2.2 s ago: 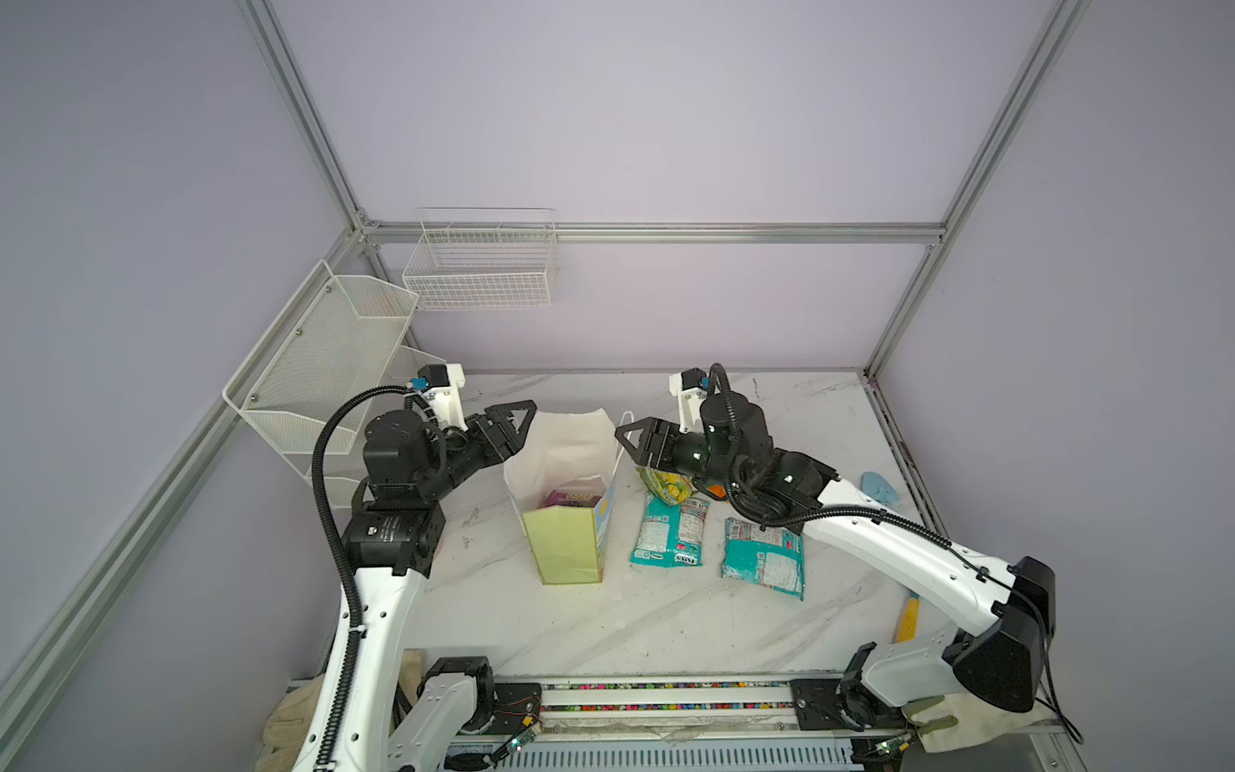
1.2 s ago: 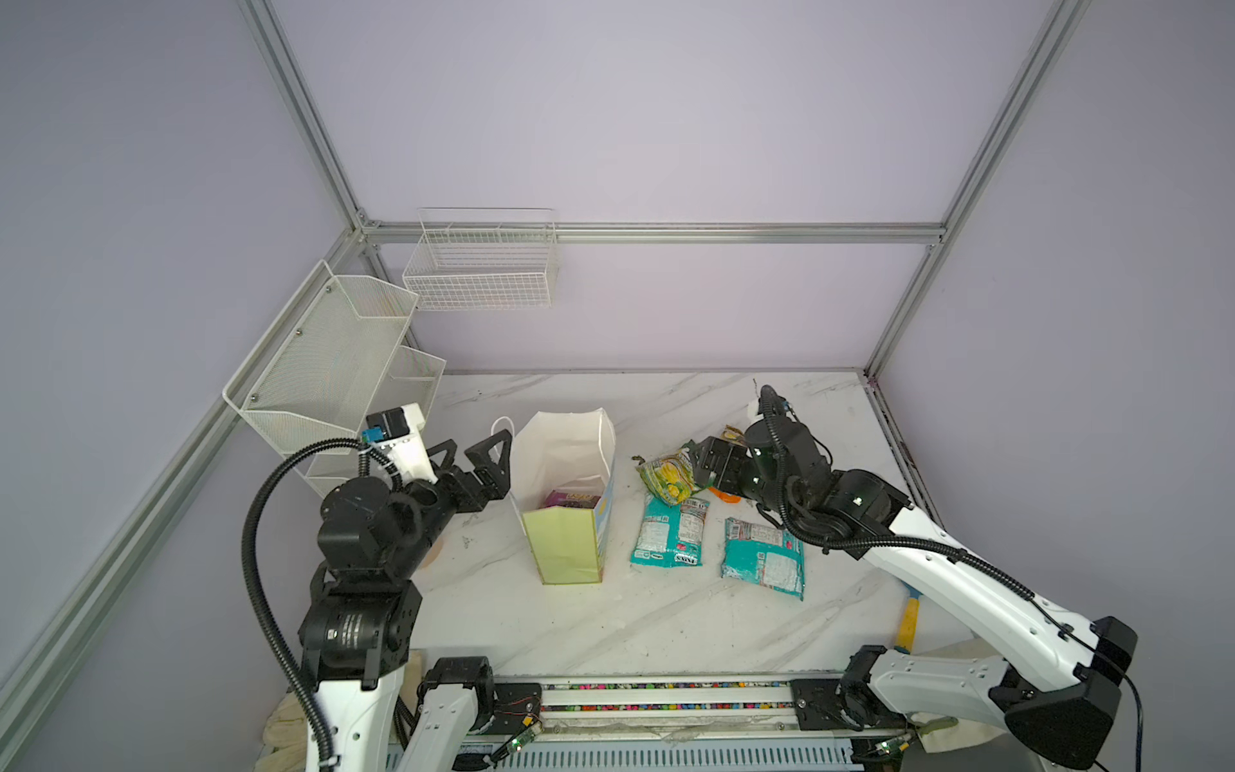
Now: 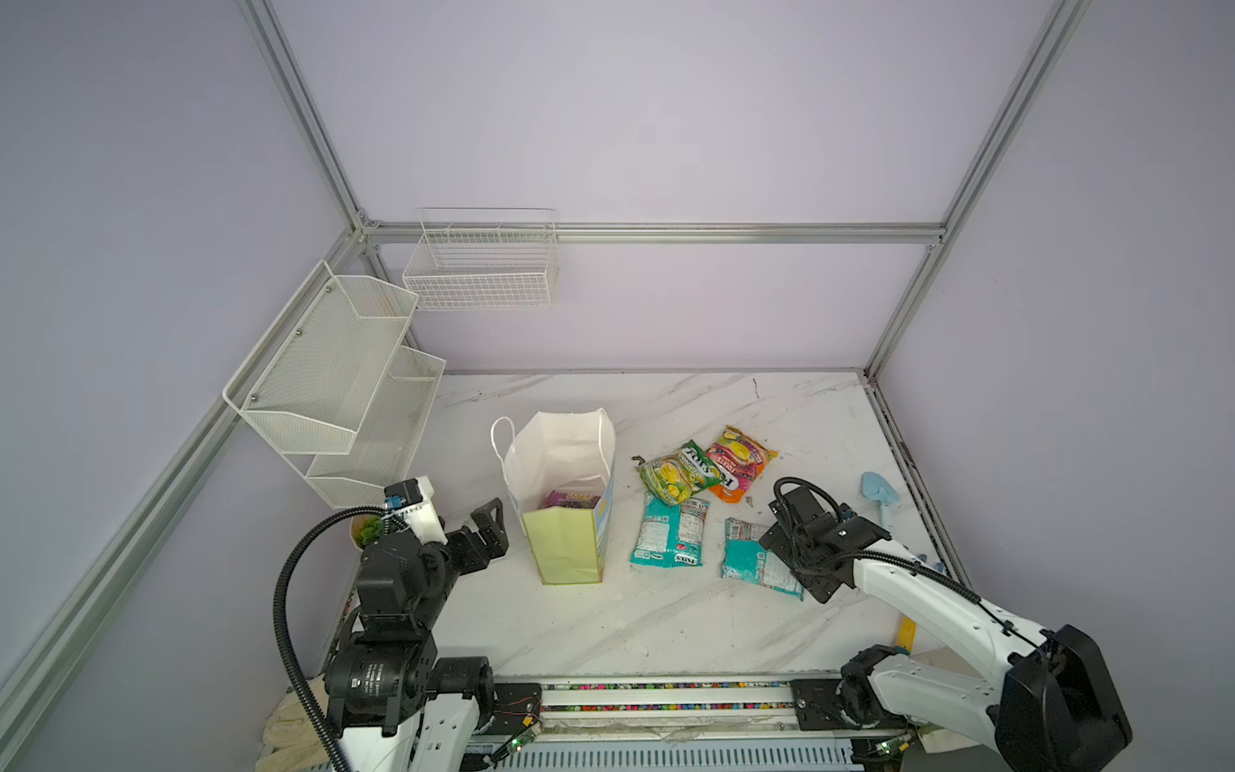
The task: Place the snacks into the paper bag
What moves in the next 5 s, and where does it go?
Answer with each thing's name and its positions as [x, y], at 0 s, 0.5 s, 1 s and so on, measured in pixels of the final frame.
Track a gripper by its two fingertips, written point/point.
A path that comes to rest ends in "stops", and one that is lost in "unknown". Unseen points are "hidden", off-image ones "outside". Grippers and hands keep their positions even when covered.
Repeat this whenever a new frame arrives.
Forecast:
teal and white snack packet: [764, 558] [753, 552] [747, 538] [755, 470] [733, 423] [665, 409] [596, 395] [575, 407] [576, 417] hidden hidden
robot's right gripper: [775, 541]/[813, 579] [757, 546]/[784, 573] [758, 541]/[763, 548] [775, 488]/[782, 494] [733, 400]/[742, 403] [617, 364]/[629, 363] [582, 407]/[594, 403] [576, 426]/[587, 421] [575, 435]/[586, 430] [570, 438]/[592, 427] [565, 437]/[593, 424]

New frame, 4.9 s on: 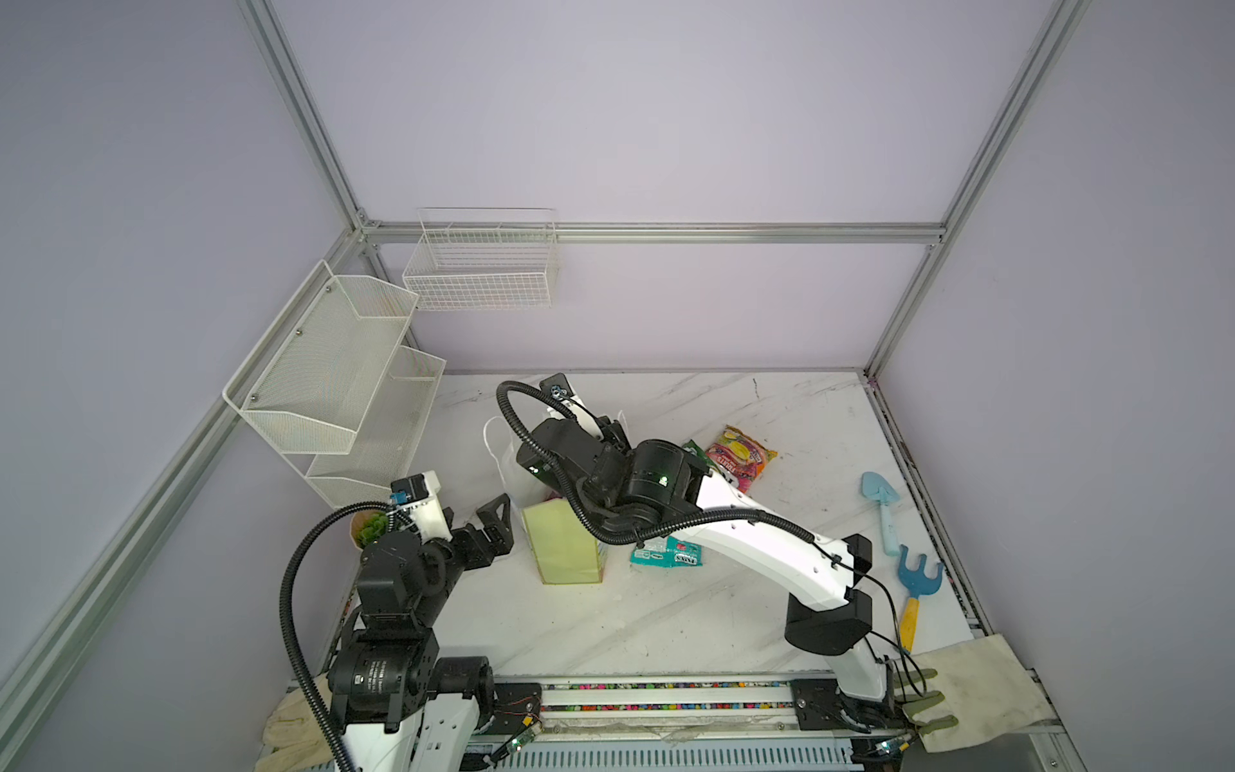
teal and white snack packet: [670, 531] [670, 531] [670, 531] [670, 531] [670, 531] [670, 531] [667, 528] [670, 525] [684, 496] [694, 461] [702, 398]
robot's right gripper: [567, 437]/[592, 425] [594, 415]/[641, 404] [708, 419]/[753, 430] [686, 474]/[729, 487] [678, 518]/[717, 532] [670, 523]/[704, 535] [677, 524]/[688, 529] [684, 522]/[693, 525] [695, 481]/[703, 485] [713, 445]/[721, 449] [717, 398]/[725, 402]

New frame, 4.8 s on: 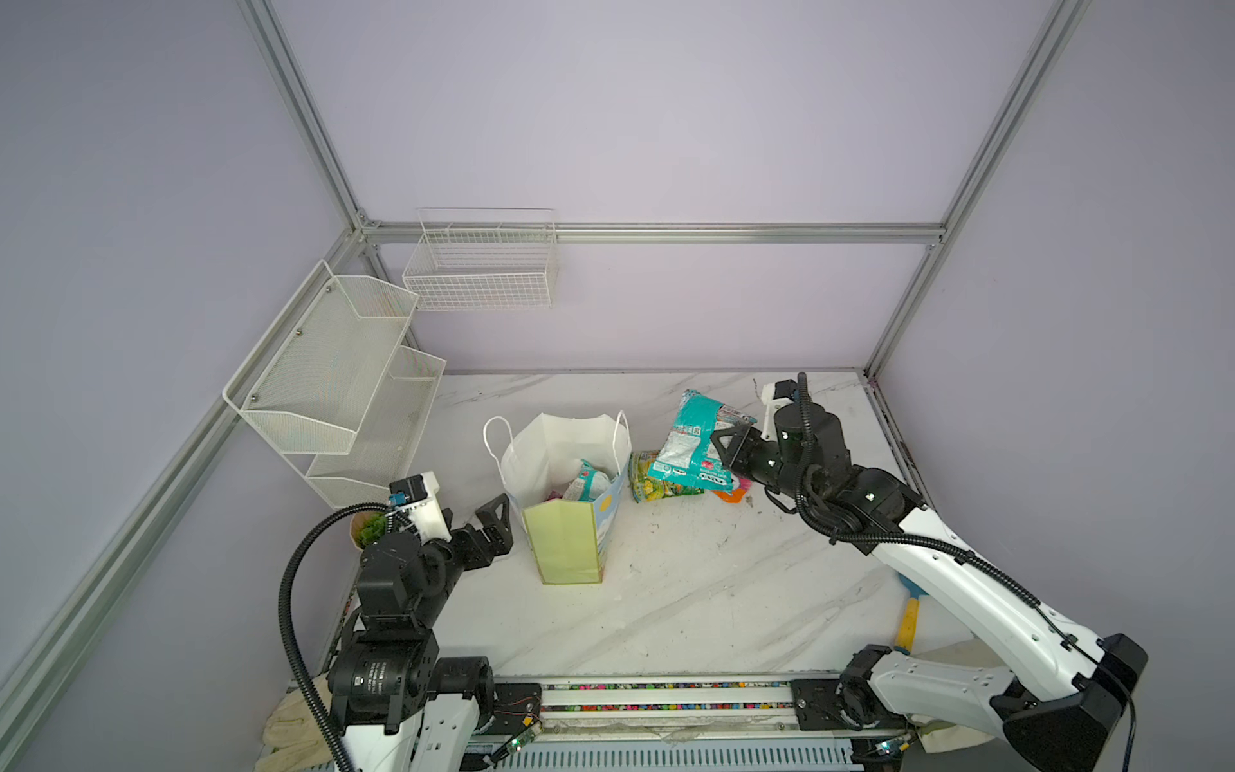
teal and white snack packet: [699, 442] [690, 362] [593, 374] [572, 406] [575, 411] [573, 420] [569, 437] [570, 443] [572, 463] [574, 484] [575, 483]
robot's right gripper: [713, 435]/[721, 439] [711, 350]/[719, 354] [587, 372]/[599, 371] [570, 404]/[582, 401] [571, 410]/[583, 406] [567, 415]/[580, 412] [568, 435]/[580, 431] [570, 437]/[581, 433] [566, 438]/[591, 429] [570, 423]/[613, 413] [656, 389]/[705, 395]

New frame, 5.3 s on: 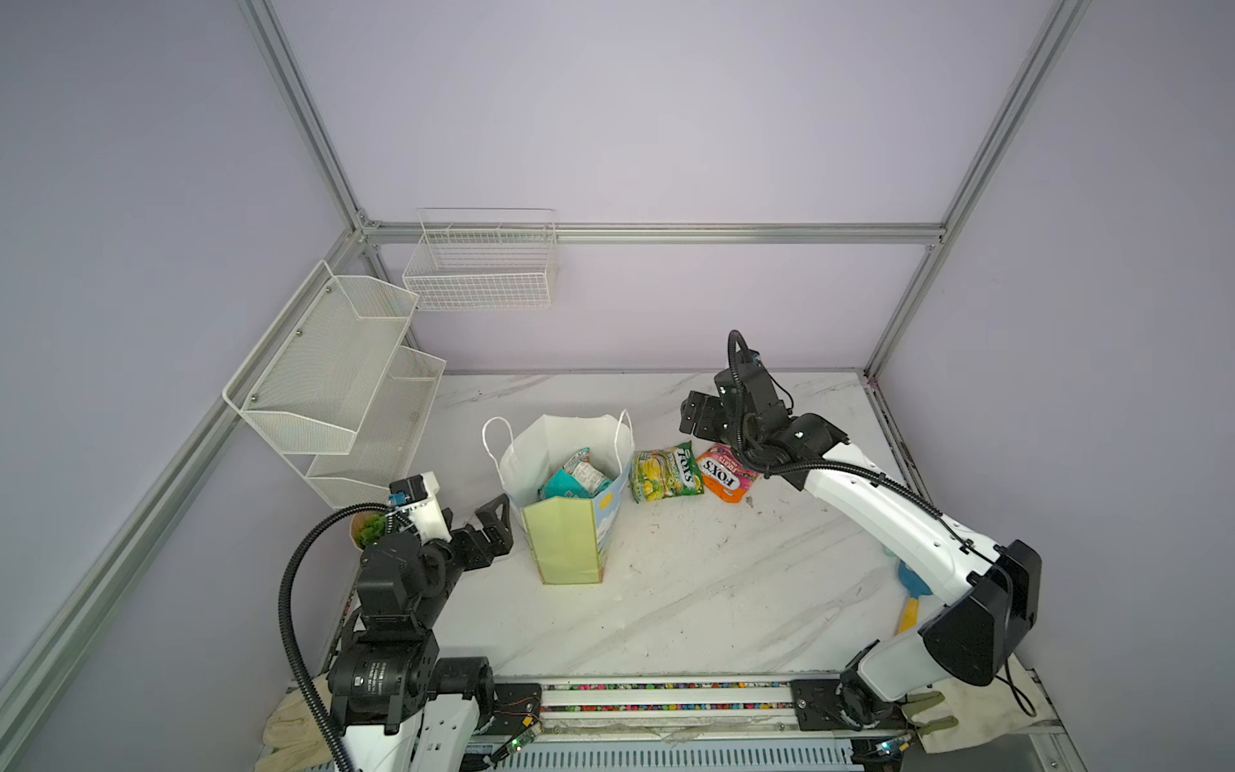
green and yellow candy packet: [666, 473] [666, 473] [666, 473] [664, 471] [668, 470] [673, 461] [679, 438] [687, 417] [675, 398] [663, 380] [639, 379]
robot's right gripper: [682, 406]/[726, 418] [672, 459]/[701, 463] [669, 469]/[697, 472] [675, 471]/[676, 471] [681, 468]/[682, 468] [685, 449]/[686, 450] [694, 427]/[696, 428] [702, 406]/[704, 407] [701, 381]/[702, 382] [687, 368]/[689, 368] [664, 367]/[666, 367]

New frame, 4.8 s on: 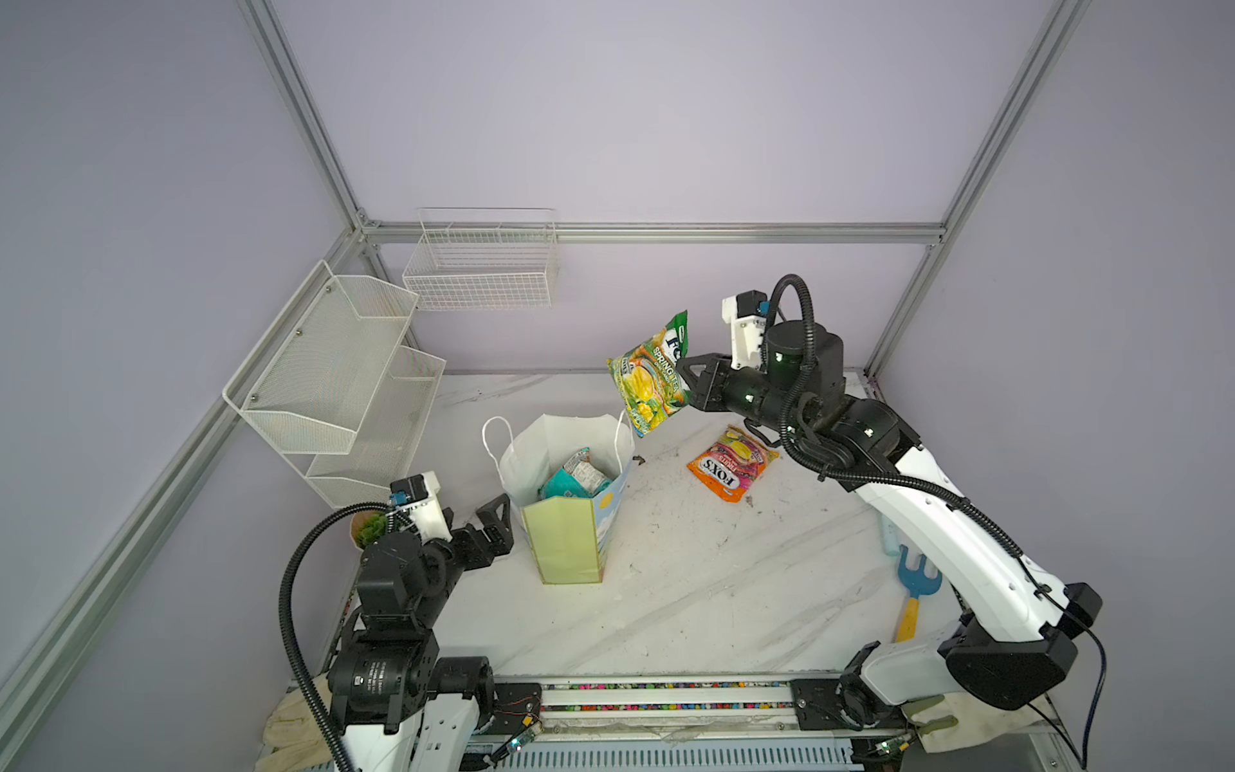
green and yellow candy packet: [652, 374] [619, 387] [586, 399] [562, 420] [549, 439] [547, 454] [549, 466] [551, 477] [553, 485] stops
robot's right gripper: [676, 365]/[678, 365] [643, 368]/[644, 368] [608, 385]/[610, 384] [581, 410]/[582, 409] [559, 431]/[561, 430] [555, 447]/[557, 446] [551, 462]/[553, 460] [554, 467]/[556, 466] [549, 468]/[564, 460] [549, 461]/[566, 452] [560, 434]/[596, 420]

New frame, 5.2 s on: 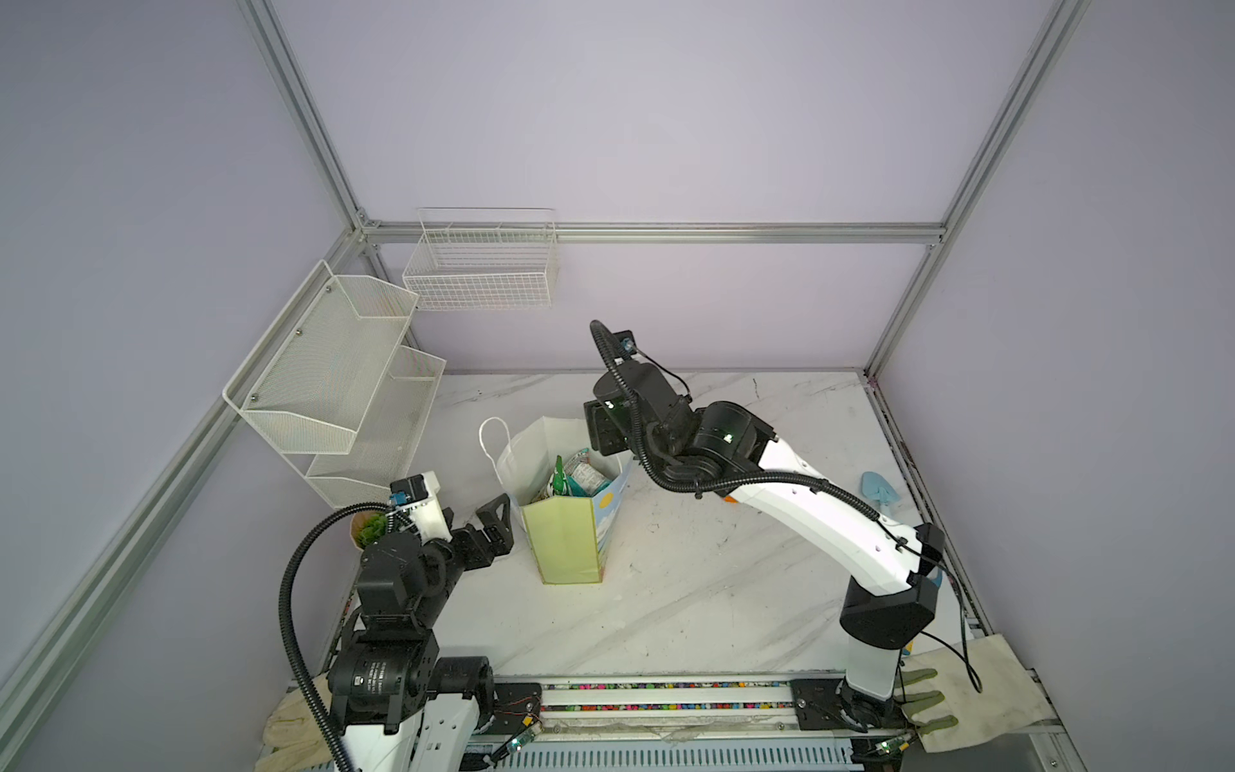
robot's right gripper: [591, 408]/[632, 398] [660, 377]/[703, 378] [693, 385]/[740, 393] [729, 414]/[770, 427] [746, 442]/[781, 461] [741, 457]/[770, 475] [737, 462]/[762, 479] [740, 462]/[755, 472] [744, 463]/[749, 466] [752, 457]/[756, 459] [759, 433]/[763, 436]

